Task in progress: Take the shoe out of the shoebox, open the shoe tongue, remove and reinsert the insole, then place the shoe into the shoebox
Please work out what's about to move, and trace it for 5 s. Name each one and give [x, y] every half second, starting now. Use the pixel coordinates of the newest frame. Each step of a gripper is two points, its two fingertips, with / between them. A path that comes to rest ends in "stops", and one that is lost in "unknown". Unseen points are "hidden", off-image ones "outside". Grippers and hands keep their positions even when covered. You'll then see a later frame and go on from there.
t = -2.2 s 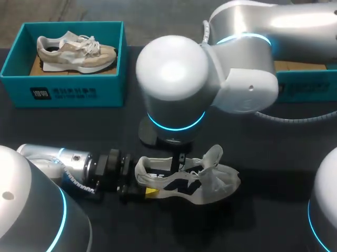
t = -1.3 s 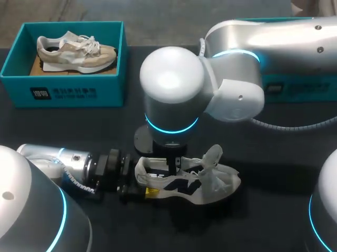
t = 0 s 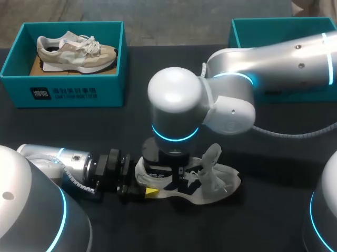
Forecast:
robot's right gripper: [177, 173]/[177, 173] [184, 174]/[184, 174] [187, 181]/[189, 172] [186, 183]/[187, 175] [185, 187]/[186, 183] [183, 190]/[183, 190] [183, 188]/[183, 188] [184, 185]/[184, 185] [183, 177]/[183, 177] [181, 174]/[181, 174] [182, 175]/[182, 173]

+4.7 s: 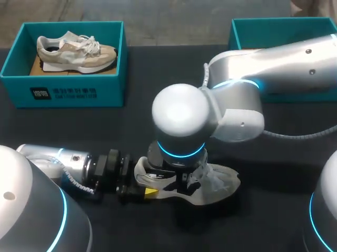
robot's right gripper: [183, 173]/[183, 173] [182, 176]/[183, 172] [182, 181]/[184, 171] [182, 181]/[183, 175] [178, 183]/[178, 182] [177, 184]/[177, 183] [178, 181]/[178, 180] [179, 179]/[179, 179] [181, 178]/[182, 178] [184, 176]/[184, 176] [181, 178]/[182, 167]

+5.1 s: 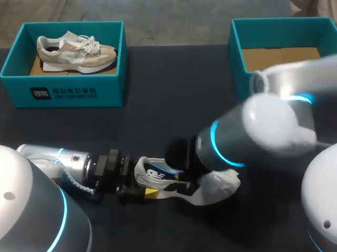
robot's right gripper: [178, 175]/[179, 164] [173, 172]/[174, 164] [169, 172]/[170, 165] [164, 171]/[165, 166] [163, 165]/[163, 165] [167, 154]/[167, 154] [169, 145]/[169, 145] [165, 142]/[165, 142] [170, 125]/[170, 125] [173, 120]/[173, 120] [166, 133]/[167, 133]

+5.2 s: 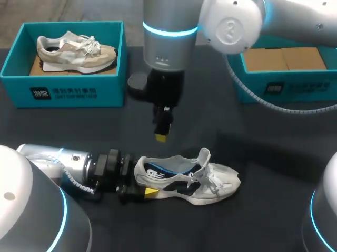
black insole with white logo: [185, 178] [185, 178] [185, 178] [185, 178] [185, 178] [185, 178] [185, 178] [185, 178] [185, 176] [185, 174] [181, 173]
robot's right gripper: [163, 140]/[165, 134] [161, 155]/[163, 149] [160, 164]/[162, 159] [161, 171]/[165, 165] [161, 174]/[165, 169] [158, 175]/[162, 171] [160, 176]/[160, 175] [161, 172]/[161, 171] [167, 168]/[167, 168] [170, 165]/[170, 164] [163, 162]/[163, 162]

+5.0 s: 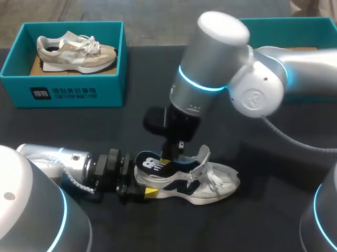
black insole with white logo: [181, 173] [179, 173] [179, 173] [179, 173] [179, 173] [178, 173] [176, 169] [174, 164] [168, 155] [162, 146] [162, 134]
robot's right gripper: [163, 162]/[163, 162] [160, 166]/[160, 159] [163, 162]/[163, 156] [166, 166]/[165, 160] [167, 169]/[166, 163] [165, 172]/[165, 168] [162, 162]/[162, 162] [163, 154]/[163, 154] [163, 154]/[163, 153] [149, 141]/[148, 141] [147, 114]/[147, 113]

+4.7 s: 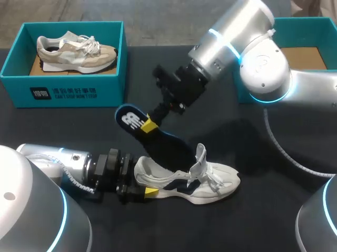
black insole with white logo: [159, 142] [164, 128] [168, 110] [167, 83] [185, 63] [205, 67] [225, 72] [242, 76] [243, 80] [242, 85] [243, 85]
robot's right gripper: [144, 130]/[143, 130] [154, 103]/[154, 102] [161, 106]/[161, 105] [159, 68]/[159, 68] [180, 50]/[180, 49] [189, 44]/[189, 43] [224, 46]/[223, 46] [243, 57]/[243, 57] [243, 61]/[242, 61] [243, 65]/[242, 65] [243, 66]/[243, 66]

